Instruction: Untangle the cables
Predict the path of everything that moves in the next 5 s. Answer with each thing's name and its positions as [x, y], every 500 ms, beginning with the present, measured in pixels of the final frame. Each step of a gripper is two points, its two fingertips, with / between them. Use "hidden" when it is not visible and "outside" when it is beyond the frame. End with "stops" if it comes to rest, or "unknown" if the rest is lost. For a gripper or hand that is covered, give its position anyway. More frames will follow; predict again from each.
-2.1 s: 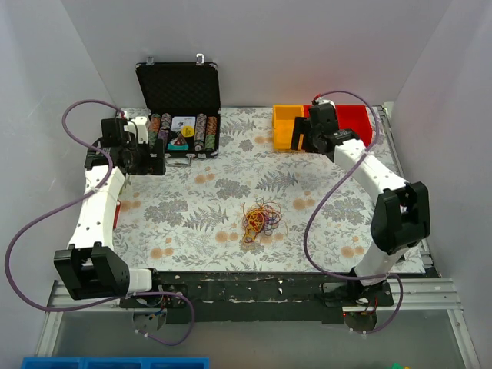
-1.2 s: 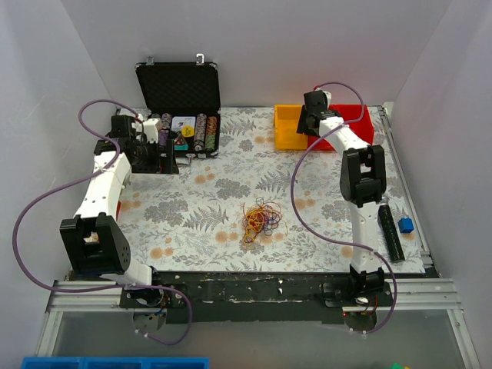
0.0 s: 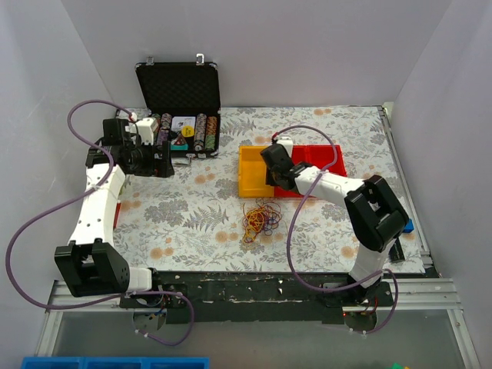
yellow and red bin tray: [292, 171] [270, 182] [261, 183] stops
shorter yellow cable: [255, 221] [255, 224] [254, 225] [247, 230] [230, 241] [231, 238] [232, 238] [232, 238] [232, 238] [230, 236] [222, 228]
longer yellow cable: [258, 223] [256, 226] [256, 228] [249, 233] [233, 246] [233, 245] [233, 244] [233, 244] [233, 244] [231, 243] [229, 236]
red cable: [261, 218] [258, 220] [257, 221] [252, 225] [238, 237] [238, 238] [243, 236] [243, 236] [242, 236] [239, 235] [232, 231]
purple cable: [268, 221] [266, 222] [265, 223] [259, 229] [243, 241] [243, 242] [247, 241] [247, 241] [246, 241] [245, 240] [237, 236]
robot's left gripper: [148, 170]/[174, 172] [146, 171]/[172, 173] [149, 175]/[175, 177] [154, 179]/[179, 185] [154, 189]/[179, 196] [188, 199]/[207, 213] [218, 221]/[232, 234] [228, 226]/[231, 230] [228, 227]/[229, 228] [225, 227]/[226, 228] [217, 217]/[218, 218]
robot's right gripper: [270, 178]/[276, 178] [244, 192]/[250, 192] [239, 195]/[258, 196] [260, 228]/[277, 227] [233, 247]/[240, 245] [242, 229]/[256, 226] [277, 231]/[288, 230] [273, 235]/[283, 234] [270, 242]/[280, 241] [266, 240]/[273, 239] [273, 243]/[273, 243]

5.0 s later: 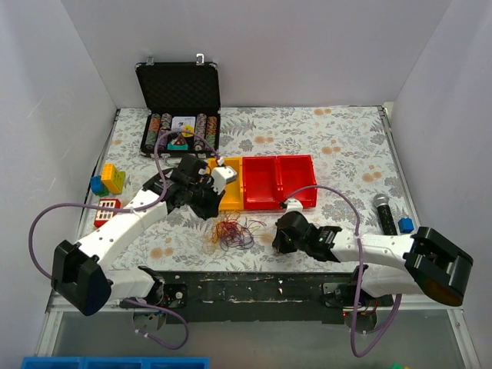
shorter yellow cable: [221, 228] [207, 203] [160, 156] [41, 55] [160, 127] [160, 131] [168, 145] [167, 138] [218, 144] [272, 157] [297, 156]
longer yellow cable: [229, 236] [229, 226] [230, 224] [231, 221] [231, 221] [230, 221] [225, 229] [226, 241] stops
red cable: [231, 231] [224, 224] [227, 223] [229, 222] [230, 222] [228, 224] [223, 236] [224, 249] stops
purple cable: [237, 236] [227, 229] [229, 228] [231, 224] [231, 224] [230, 224] [231, 230] [230, 244] stops
robot's left gripper: [217, 214]/[218, 215] [199, 177]/[200, 178] [142, 98]/[144, 98] outside [148, 84]/[150, 85] [153, 103]/[154, 104] [147, 108]/[149, 109] [162, 113]/[164, 114] [217, 118]/[218, 119] [282, 124]/[283, 125] [305, 114]/[306, 115]
robot's right gripper: [274, 243]/[274, 243] [284, 246]/[284, 246] [298, 252]/[298, 252] [292, 251]/[292, 251] [274, 244]/[289, 243] [226, 221]/[245, 213] [222, 225]/[226, 224] [214, 236]/[231, 227] [274, 212]/[290, 211] [312, 211]/[326, 215] [315, 211]/[330, 215]

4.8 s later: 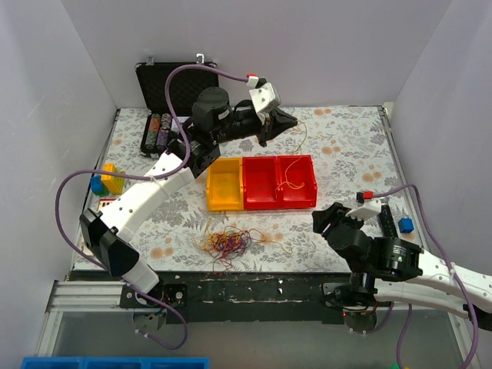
shorter yellow cable: [293, 163] [300, 149] [298, 155] [297, 165] [294, 174] [292, 177] stops
robot's left gripper: [298, 121]/[298, 122] [310, 107]/[310, 109] [306, 120]/[307, 122] [306, 145]/[307, 146] [295, 175]/[295, 176] [293, 156]/[308, 175] [235, 193]/[247, 215] [222, 225]/[231, 243] [227, 226]/[232, 237] [228, 225]/[231, 236] [228, 234]/[231, 250]
robot's right gripper: [314, 212]/[329, 216] [315, 211]/[330, 215] [318, 210]/[332, 214] [322, 211]/[336, 216] [322, 211]/[336, 216] [312, 213]/[328, 216] [271, 239]/[292, 230] [260, 248]/[275, 238] [261, 234]/[271, 229] [258, 236]/[263, 234] [259, 232]/[259, 232]

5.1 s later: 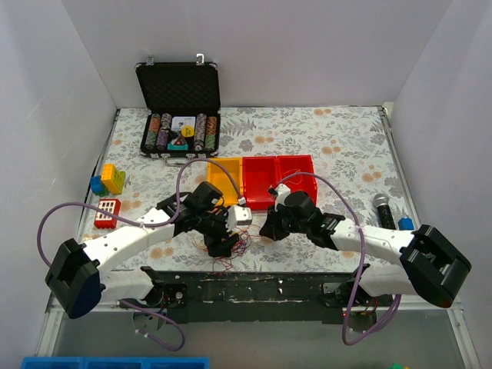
longer yellow cable: [231, 241] [232, 241] [234, 237] [243, 212] [260, 179] [289, 145] [323, 122] [354, 118] [409, 139] [408, 120] [342, 106]
red cable: [226, 249] [226, 250] [224, 252] [211, 252] [200, 250] [194, 248] [192, 246] [194, 244] [189, 244] [195, 244] [197, 244]
purple cable: [233, 244] [233, 245] [232, 244] [226, 238] [222, 232] [224, 230] [235, 226] [244, 228] [310, 230] [383, 222] [324, 218]
robot's left gripper: [228, 239]/[231, 255] [230, 238]/[232, 255] [226, 248]/[226, 249] [201, 258]/[201, 259] [189, 250]/[189, 251] [180, 248]/[179, 249] [176, 249]/[176, 250] [171, 250]/[171, 251] [163, 249]/[163, 250] [186, 221]/[187, 227] [198, 208]/[203, 230]
robot's right gripper: [260, 232]/[260, 232] [262, 236]/[262, 236] [262, 231]/[262, 231] [266, 182]/[266, 182] [295, 128]/[295, 128] [339, 91]/[339, 91] [402, 43]/[402, 43] [464, 20]/[464, 20] outside [484, 19]/[484, 19] [367, 10]/[367, 10]

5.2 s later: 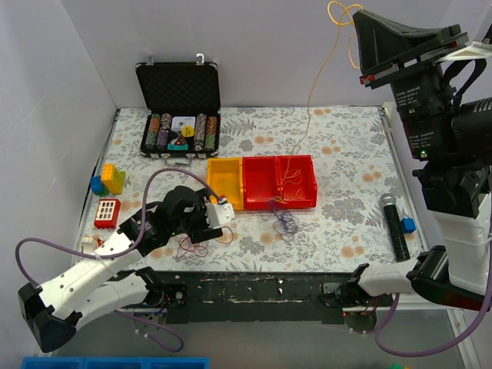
longer yellow cable: [311, 104] [283, 128] [305, 140] [317, 141] [328, 138] [361, 125] [379, 116] [397, 125] [415, 133] [382, 133] [333, 106]
purple cable: [284, 218] [245, 228] [246, 231] [249, 235] [243, 234] [225, 229] [216, 229] [220, 226] [225, 223] [228, 220] [224, 225]
robot's left gripper: [204, 203]/[211, 227] [224, 210]/[227, 237] [231, 217]/[230, 243] [242, 218]/[240, 240] [240, 233]/[240, 234] [205, 243]/[204, 244] [198, 240]/[198, 241] [197, 238]/[197, 239] [210, 222]/[210, 223] [228, 198]/[228, 199] [219, 199]/[219, 200]
robot's right gripper: [360, 10]/[360, 10] [315, 74]/[315, 74] [359, 78]/[359, 78] [367, 85]/[367, 85] [375, 85]/[375, 85] [473, 46]/[473, 46] outside outside outside outside [366, 20]/[366, 20]

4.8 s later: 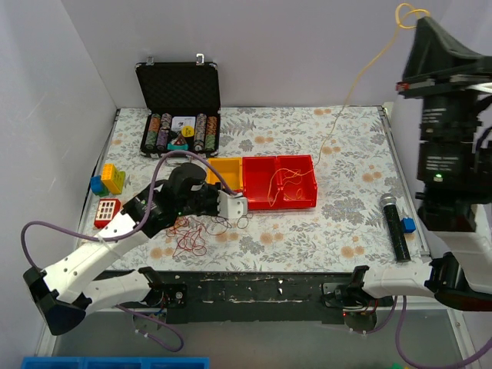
longer yellow cable: [340, 114] [325, 94] [321, 102] [318, 111] [316, 124] [308, 139] [300, 157] [295, 167] [293, 174] stops
purple cable: [225, 221] [221, 230] [220, 233] stops
robot's left gripper: [224, 195]/[224, 197] [217, 204]/[217, 205] [215, 208]/[215, 209] [213, 213]/[213, 215] stops
robot's right gripper: [421, 16]/[421, 16] [355, 18]/[355, 18] outside outside outside [329, 56]/[329, 56] [323, 107]/[323, 107] [314, 132]/[314, 132] [324, 149]/[324, 149] [322, 165]/[322, 165] [299, 178]/[299, 178]

